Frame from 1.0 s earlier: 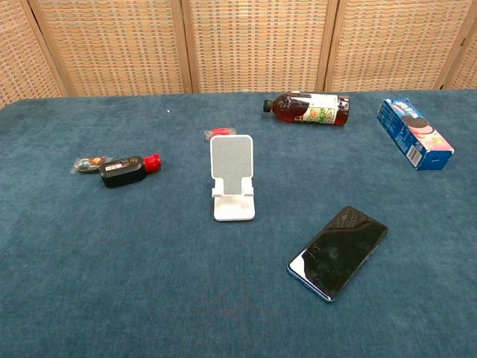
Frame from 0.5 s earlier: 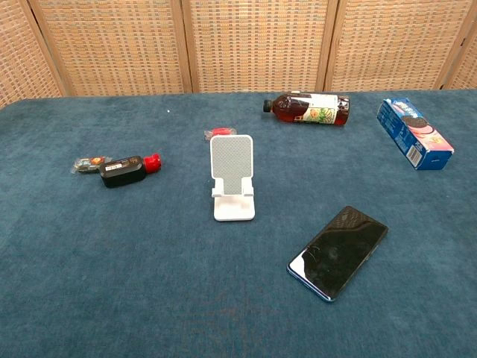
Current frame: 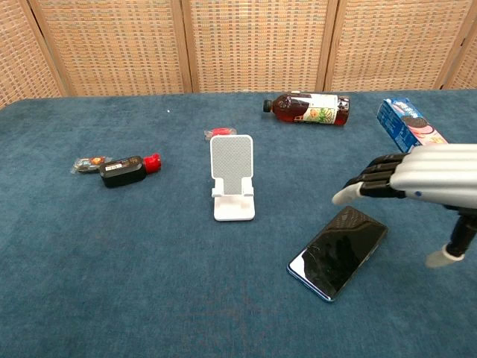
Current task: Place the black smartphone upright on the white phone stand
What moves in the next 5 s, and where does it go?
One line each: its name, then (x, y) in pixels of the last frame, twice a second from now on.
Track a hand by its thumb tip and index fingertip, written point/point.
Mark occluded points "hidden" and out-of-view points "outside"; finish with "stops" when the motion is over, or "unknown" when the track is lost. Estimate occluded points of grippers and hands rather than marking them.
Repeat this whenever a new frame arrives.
black smartphone: (338, 253) (338, 253) (341, 255) (345, 254) (318, 207) (267, 132) (253, 115) (245, 126) (234, 129) (230, 133) (226, 136)
silver robot hand: (430, 262)/(335, 200) (401, 280)/(311, 235) (388, 282)/(306, 243) (379, 273)/(306, 239) (355, 219)/(277, 192) (302, 140)/(222, 139) (273, 135)/(211, 144) (265, 151)/(208, 163) (253, 154)/(198, 166) (253, 157)/(191, 171) (261, 148)/(181, 160)

